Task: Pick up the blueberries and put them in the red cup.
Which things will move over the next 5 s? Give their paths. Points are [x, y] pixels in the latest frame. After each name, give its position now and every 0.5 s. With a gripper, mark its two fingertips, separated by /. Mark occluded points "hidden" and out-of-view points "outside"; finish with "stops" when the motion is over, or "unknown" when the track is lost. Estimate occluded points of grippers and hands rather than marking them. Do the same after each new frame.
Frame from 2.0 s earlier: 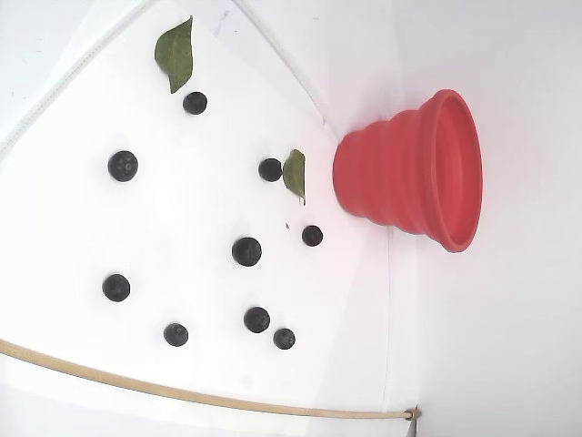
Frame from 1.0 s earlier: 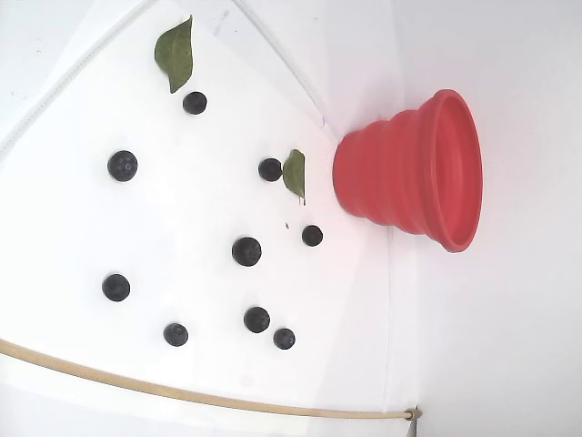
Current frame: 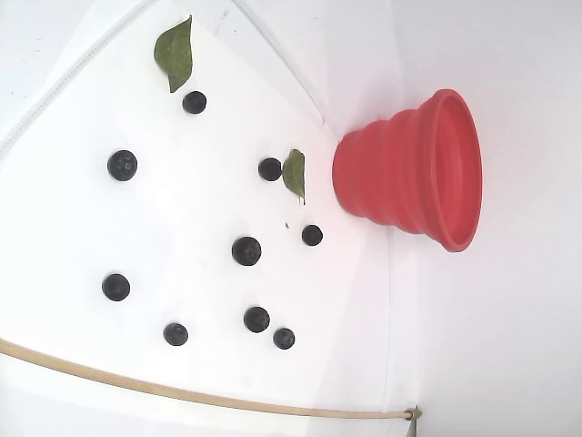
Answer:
pink-tipped gripper: outside outside outside outside [405, 432]/[438, 430] [322, 424]/[364, 410] [267, 421]/[317, 401] [231, 406]/[283, 385] [209, 386]/[262, 368] [178, 374]/[233, 354] [154, 361]/[209, 341]

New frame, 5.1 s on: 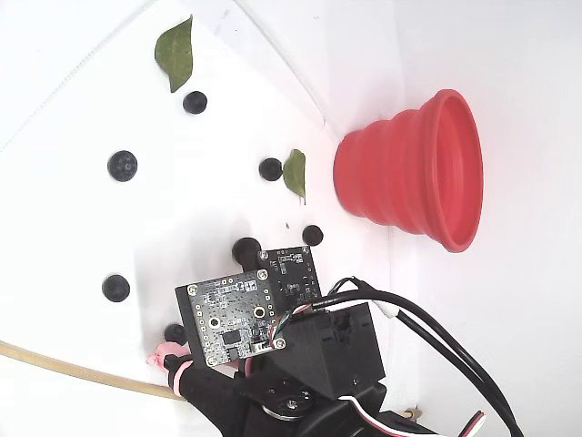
pink-tipped gripper: [152, 359]/[206, 340] [143, 341]/[195, 327] [139, 336]/[190, 320] [140, 333]/[187, 317] [141, 336]/[186, 321] [141, 342]/[181, 328] [141, 342]/[173, 331] [168, 339]/[196, 328] [211, 333]/[240, 323] [264, 323]/[291, 319] [333, 299]/[357, 301]

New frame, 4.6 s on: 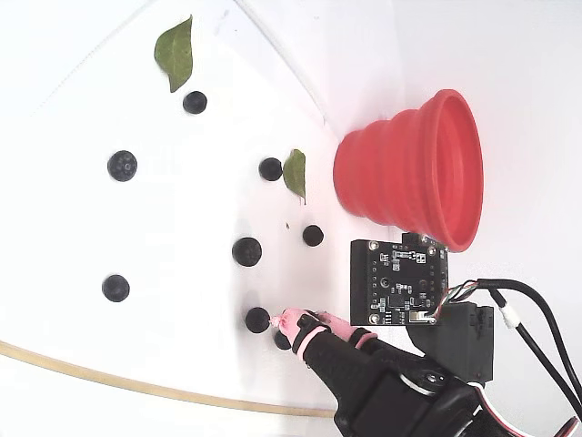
pink-tipped gripper: [276, 320]/[302, 318] [347, 293]/[371, 297] [418, 266]/[439, 276] [460, 245]/[475, 260] [476, 221]/[487, 245] [478, 210]/[489, 237] [479, 198]/[490, 229] [472, 195]/[485, 228] [453, 204]/[468, 237] [434, 214]/[452, 245] [392, 233]/[417, 257]

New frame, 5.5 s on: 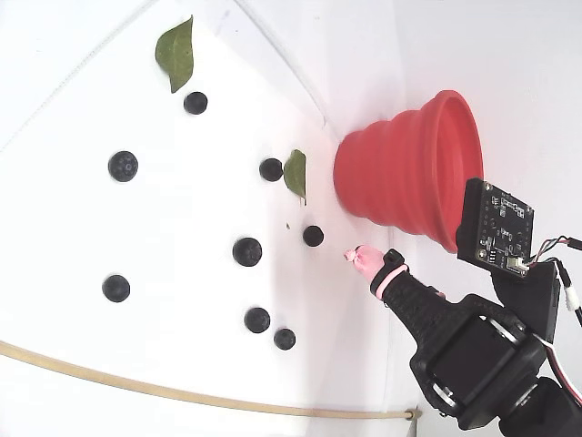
pink-tipped gripper: [350, 255]/[381, 271] [322, 255]/[356, 268] [293, 255]/[330, 265] [265, 255]/[305, 262] [246, 259]/[288, 267] [232, 249]/[275, 259] [225, 244]/[267, 254] [217, 239]/[259, 249] [216, 238]/[254, 248] [216, 240]/[250, 248] [216, 243]/[247, 249]

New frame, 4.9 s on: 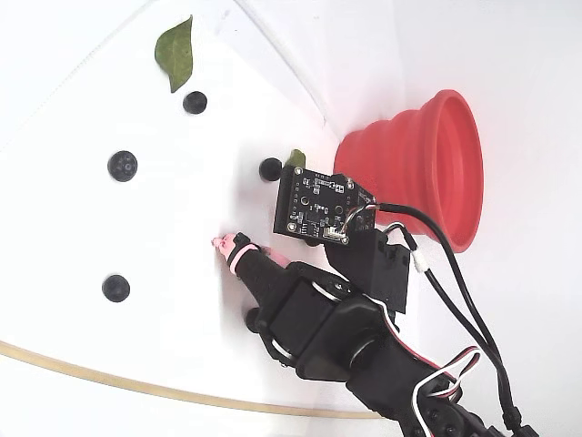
large blueberry: hidden hidden hidden hidden hidden [458, 236] [488, 231] [503, 223] [497, 217] hidden hidden
pink-tipped gripper: [216, 242]/[247, 248] [231, 241]/[260, 247] [276, 230]/[301, 237] [321, 224]/[344, 234] [350, 225]/[371, 236] [407, 218]/[425, 234] [472, 205]/[485, 226] [490, 196]/[501, 220] [484, 190]/[495, 215] [481, 182]/[495, 214] [488, 193]/[503, 226]

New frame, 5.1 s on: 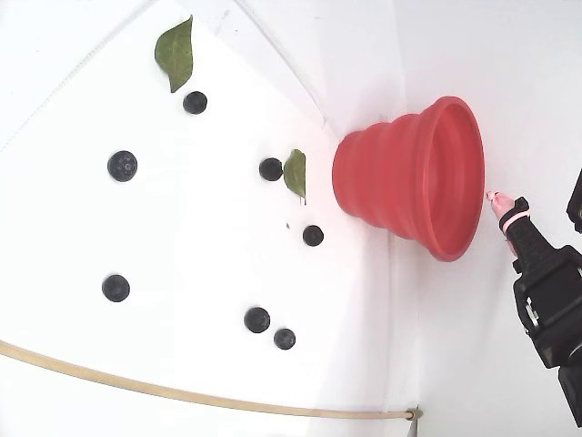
pink-tipped gripper: [490, 196]/[505, 229] [484, 219]/[499, 252] [449, 254]/[470, 281] [404, 284]/[430, 303] [361, 309]/[392, 322] [333, 320]/[367, 329] [312, 318]/[348, 326] [284, 320]/[322, 326] [262, 319]/[302, 325] [244, 319]/[284, 325] [234, 320]/[275, 326]

